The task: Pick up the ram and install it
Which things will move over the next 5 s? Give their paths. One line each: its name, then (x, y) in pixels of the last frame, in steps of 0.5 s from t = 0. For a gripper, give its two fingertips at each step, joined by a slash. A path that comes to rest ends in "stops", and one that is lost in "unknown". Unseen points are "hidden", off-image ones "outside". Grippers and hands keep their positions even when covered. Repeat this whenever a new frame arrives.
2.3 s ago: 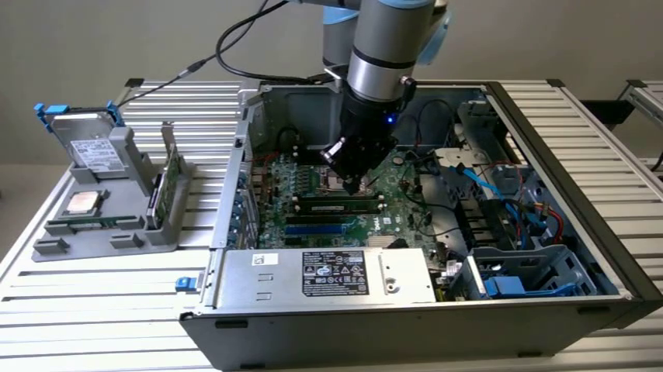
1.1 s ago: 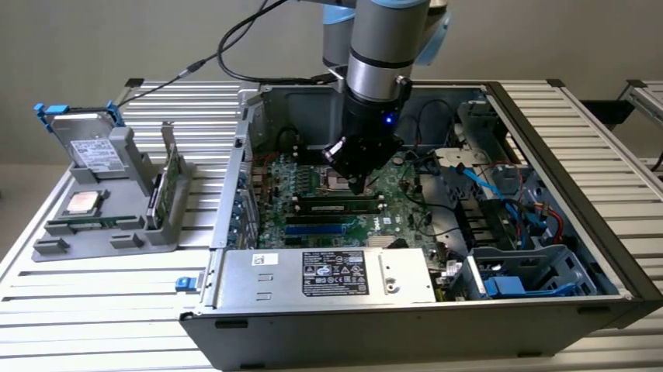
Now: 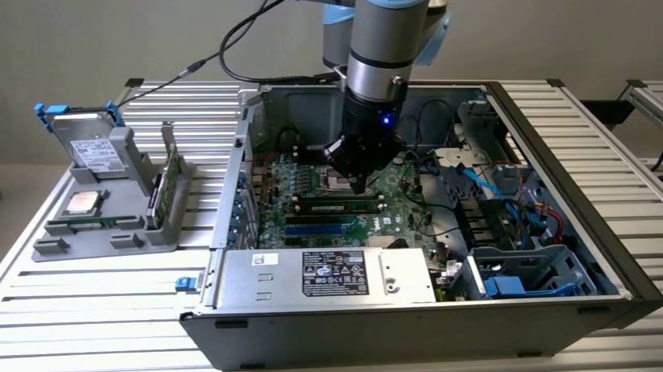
gripper: (356, 188)/(356, 188) (356, 188)/(356, 188) (356, 187)/(356, 187) (356, 187)/(356, 187) (356, 187)/(356, 187) (356, 187)/(356, 187) (354, 187)/(354, 187) (349, 187)/(349, 187) (345, 188)/(345, 188) stops

